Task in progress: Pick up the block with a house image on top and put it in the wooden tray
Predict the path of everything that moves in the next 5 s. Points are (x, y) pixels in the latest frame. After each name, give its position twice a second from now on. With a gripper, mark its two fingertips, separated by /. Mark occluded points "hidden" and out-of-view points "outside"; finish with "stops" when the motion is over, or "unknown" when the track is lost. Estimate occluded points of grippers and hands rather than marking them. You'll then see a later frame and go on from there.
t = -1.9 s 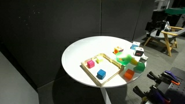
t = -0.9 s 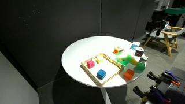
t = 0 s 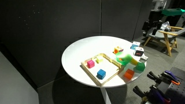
gripper: (153, 35)/(145, 37) (148, 35)/(140, 37) (146, 37)/(138, 39) (143, 39)/(135, 41) (139, 39)/(131, 41) (134, 38)/(127, 40) (132, 39)/(125, 41) (132, 39)/(125, 41) (131, 39)/(124, 41) (129, 39)/(122, 41) (127, 40)/(120, 42)

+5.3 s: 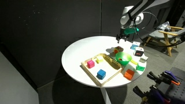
gripper: (125, 41)/(119, 43) (123, 43)/(116, 45) (122, 44)/(116, 46) (123, 45)/(117, 47) (123, 46)/(117, 48) (123, 46)/(117, 48) (123, 46)/(117, 49) (123, 47)/(117, 49) (123, 48)/(118, 50) (122, 48)/(119, 50) (123, 47)/(120, 48)

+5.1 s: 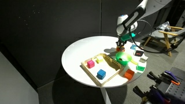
multicolored house picture block: (121, 49) (121, 46) (121, 43) (120, 41) (118, 42) (117, 44) (117, 44) (116, 46) (114, 48) (111, 52) (109, 56)
gripper: (123, 47)/(120, 48) (124, 44)/(121, 45) (125, 40)/(121, 41) (123, 39)/(119, 39) (121, 40)/(117, 40) (120, 42)/(116, 42) (120, 42)/(116, 42) (119, 44)/(115, 44) (116, 46)/(112, 46) (114, 50)/(109, 50) (112, 54)/(107, 54)

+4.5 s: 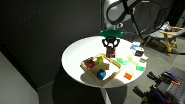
multicolored house picture block: (111, 53) (109, 56) (108, 59) (107, 61) (109, 63) (109, 65) (109, 67) (108, 67) stops
gripper: (114, 51)/(109, 51) (111, 55)/(107, 55) (110, 58)/(105, 58) (110, 60)/(105, 60) (111, 62)/(107, 61) (112, 62)/(108, 61) (115, 61)/(105, 61) (115, 60)/(105, 60) (115, 56)/(105, 58) (118, 53)/(109, 56) (124, 49)/(115, 53)

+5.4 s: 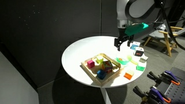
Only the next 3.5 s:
gripper: (129, 46)/(119, 50) (132, 40)/(122, 43) (130, 36)/(121, 38) (130, 32)/(121, 34) (135, 30)/(126, 32) (140, 29)/(131, 31) (140, 28)/(132, 31) (141, 28)/(133, 31)

